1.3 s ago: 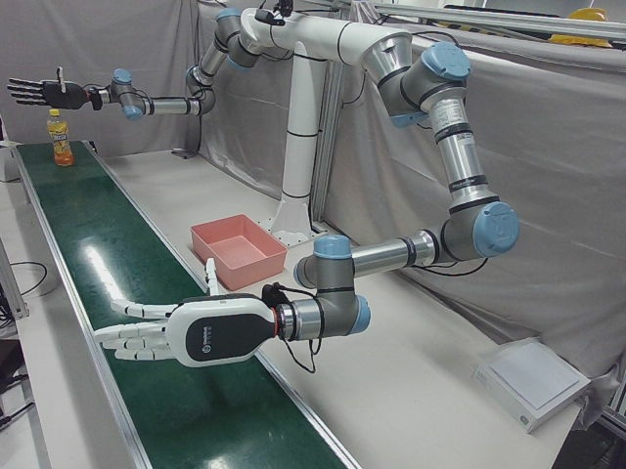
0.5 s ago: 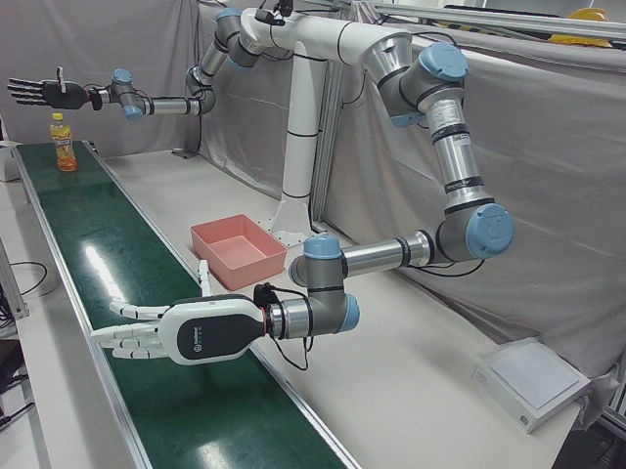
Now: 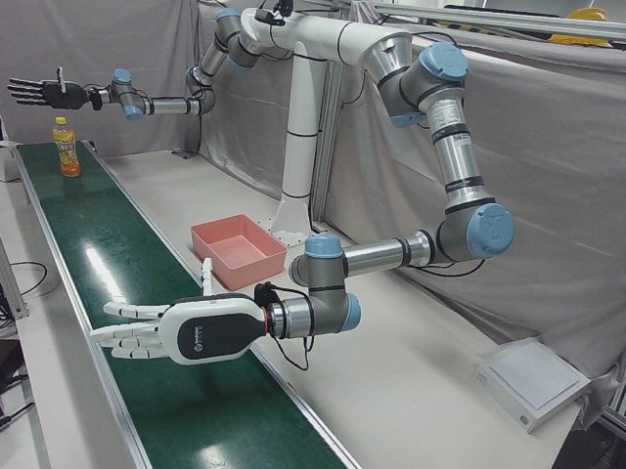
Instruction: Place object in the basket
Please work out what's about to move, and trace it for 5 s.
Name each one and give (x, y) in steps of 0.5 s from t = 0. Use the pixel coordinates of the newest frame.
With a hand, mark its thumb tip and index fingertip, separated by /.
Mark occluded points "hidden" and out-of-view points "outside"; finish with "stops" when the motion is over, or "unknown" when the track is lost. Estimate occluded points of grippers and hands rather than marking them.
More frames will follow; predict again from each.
orange drink bottle with yellow cap: (66, 148) (69, 151) (71, 154) (73, 157) (77, 163) (81, 168) (83, 172) (85, 176) (88, 181) (92, 186) (96, 192)
right robot hand: (207, 259)/(105, 307) (206, 258)/(105, 304) (205, 257)/(105, 302) (204, 255)/(105, 299) (200, 251)/(102, 293) (197, 247)/(99, 287) (197, 246)/(100, 286) (196, 245)/(100, 286) (194, 244)/(98, 284) (188, 241)/(90, 280) (183, 239)/(82, 276)

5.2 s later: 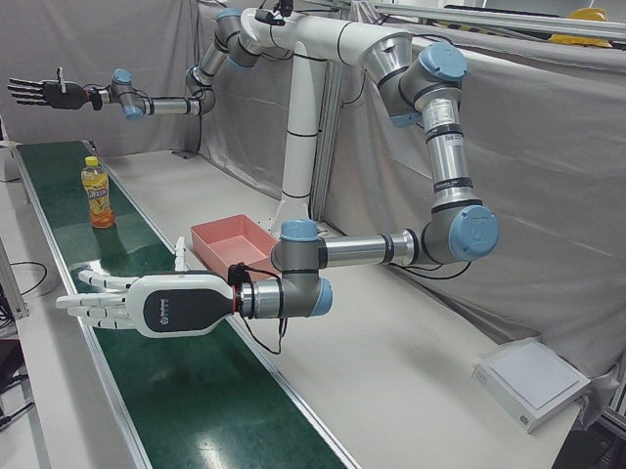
orange drink bottle with yellow cap: (97, 193) (101, 199) (105, 205) (109, 211) (114, 218) (118, 226) (122, 234) (120, 234) (116, 232) (131, 221) (159, 203)
right robot hand: (181, 238)/(79, 275) (170, 230)/(72, 262) (159, 222)/(65, 250) (148, 215)/(58, 239) (141, 213)/(52, 236) (140, 210)/(52, 231) (141, 206)/(54, 224) (137, 212)/(70, 225) (131, 221)/(90, 228) (144, 215)/(118, 220) (172, 199)/(151, 203)

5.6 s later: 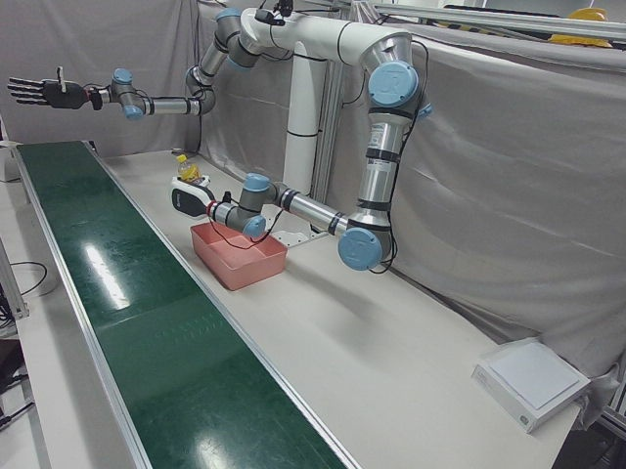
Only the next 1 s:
orange drink bottle with yellow cap: (195, 181) (204, 192) (212, 203)
right robot hand: (206, 179)/(193, 182) (221, 184)/(180, 190) (234, 190)/(169, 197)

